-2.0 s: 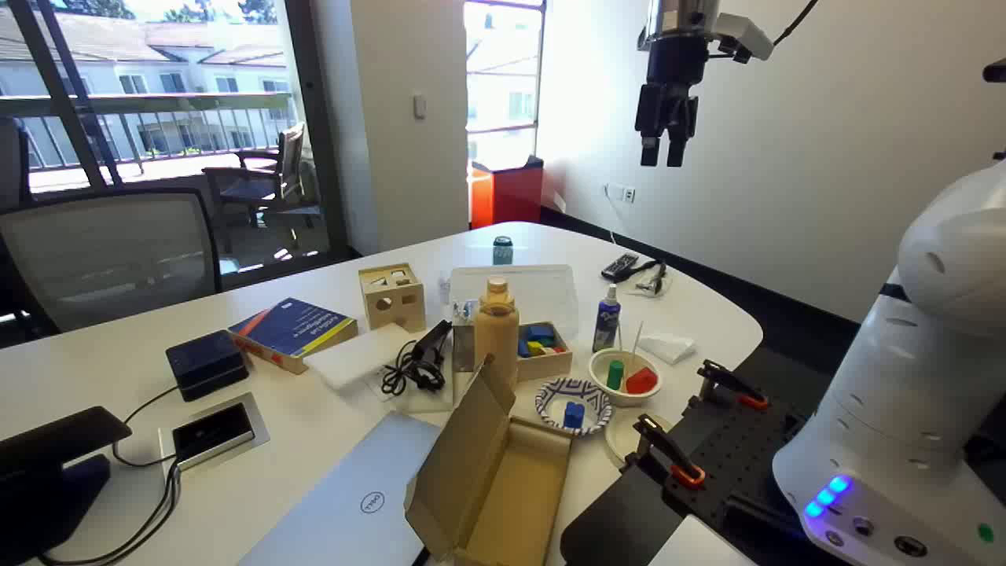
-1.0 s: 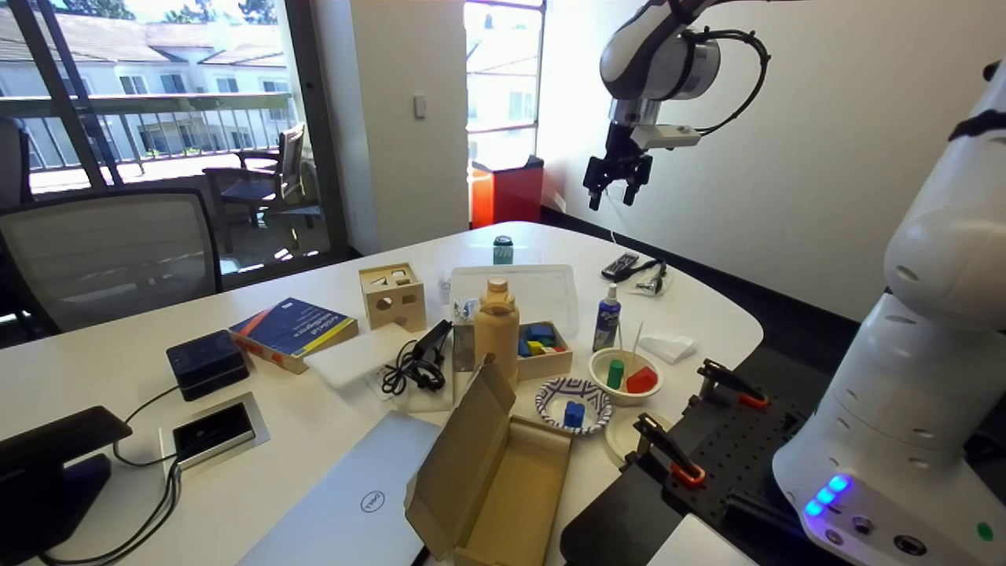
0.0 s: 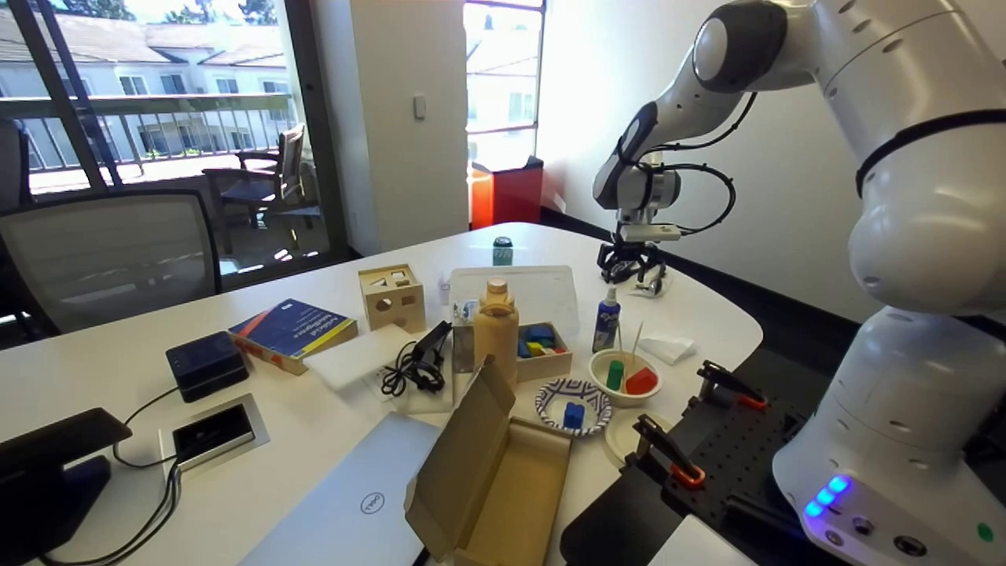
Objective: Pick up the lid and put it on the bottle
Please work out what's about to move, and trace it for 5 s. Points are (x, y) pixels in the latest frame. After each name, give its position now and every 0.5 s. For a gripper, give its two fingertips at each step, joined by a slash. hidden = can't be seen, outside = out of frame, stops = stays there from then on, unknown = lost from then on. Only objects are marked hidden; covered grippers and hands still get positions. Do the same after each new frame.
clear plastic lid: (624, 313) (624, 313) (624, 313) (624, 313) (624, 313) (622, 303) (622, 286) (630, 279) (637, 272) (634, 267) (626, 275)
gripper: (640, 280)/(609, 281) (641, 308)/(610, 309) (641, 313)/(610, 314) (640, 314)/(610, 314) (632, 318)/(617, 318) (630, 311)/(622, 311) (617, 282)/(609, 283) (623, 277)/(614, 277) (647, 275)/(636, 274) (637, 272)/(627, 272) (629, 277)/(619, 277)

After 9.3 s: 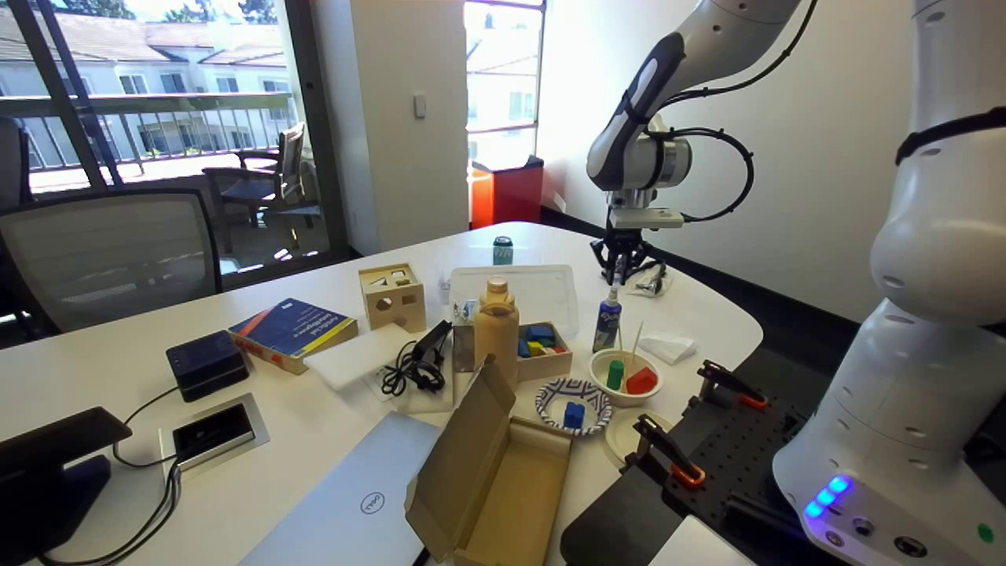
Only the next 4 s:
gripper: (621, 283)/(611, 284) (621, 283)/(611, 283) (622, 283)/(612, 283) (620, 289)/(610, 289) (619, 289)/(609, 289) (620, 290)/(610, 291) (633, 314)/(607, 317) (637, 309)/(601, 313) (632, 294)/(597, 297)

